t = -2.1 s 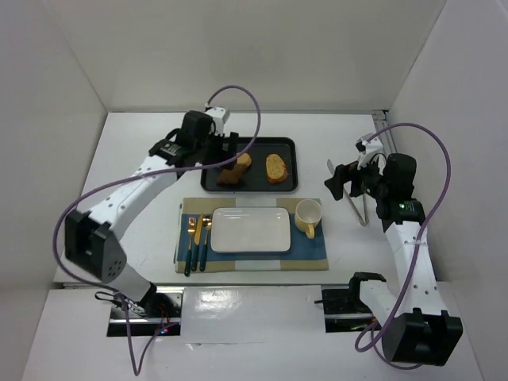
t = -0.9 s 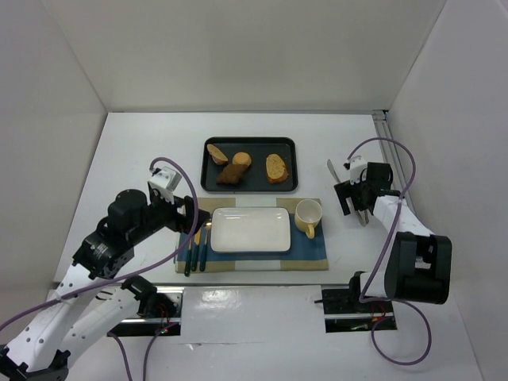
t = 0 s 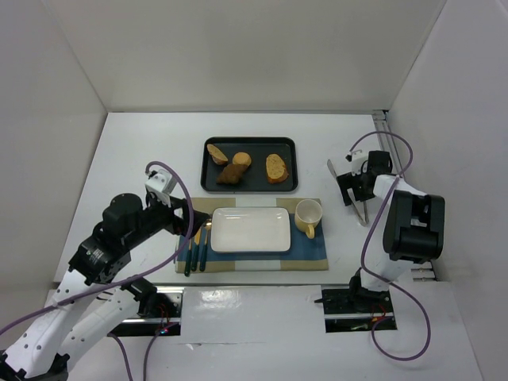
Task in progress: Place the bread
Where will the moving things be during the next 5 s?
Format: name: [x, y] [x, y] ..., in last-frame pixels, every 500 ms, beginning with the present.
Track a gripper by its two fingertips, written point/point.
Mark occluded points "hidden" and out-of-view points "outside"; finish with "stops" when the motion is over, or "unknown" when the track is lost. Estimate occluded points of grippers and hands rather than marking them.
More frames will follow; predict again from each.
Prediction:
robot's right gripper: [345, 201]/[367, 193] [343, 197]/[365, 190] [343, 197]/[364, 189] [345, 196]/[362, 190] [348, 196]/[367, 189] [348, 198]/[367, 191] [347, 200]/[367, 192] [346, 204]/[366, 195] [348, 206]/[365, 198] [355, 205]/[359, 203] [353, 190]/[357, 188]

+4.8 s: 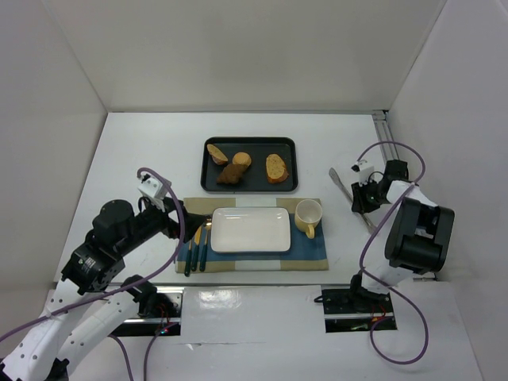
metal tongs: [353, 199] [342, 163] [322, 160] [300, 167] [293, 165] [304, 164] [305, 169] [306, 169] [306, 171] [303, 171] [298, 172]
robot's right gripper: [353, 208]/[357, 206] [345, 173]/[349, 170] [323, 171]/[332, 163] [291, 180]/[299, 169] [295, 174]/[305, 163] [304, 173]/[314, 163] [305, 176]/[316, 169] [307, 176]/[318, 171] [306, 177]/[316, 174] [303, 177]/[313, 174] [298, 179]/[305, 177]

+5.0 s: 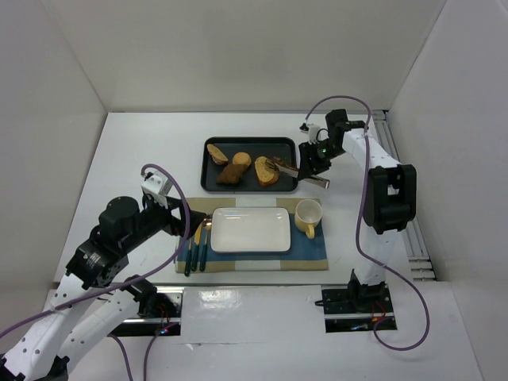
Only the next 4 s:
metal tongs: [298, 172] [296, 172] [295, 168] [289, 195] [284, 216] [288, 211] [328, 166] [352, 180] [355, 190]
large bread slice: [266, 171] [264, 172] [259, 167] [248, 201] [247, 230] stops
robot's right gripper: [298, 179]/[304, 177] [297, 178]/[302, 176] [298, 169]/[302, 167] [294, 205]/[296, 201] [291, 224]/[294, 216] [292, 219]/[296, 208] [324, 171]/[335, 163] [349, 188]/[365, 185] [346, 196]/[368, 193]

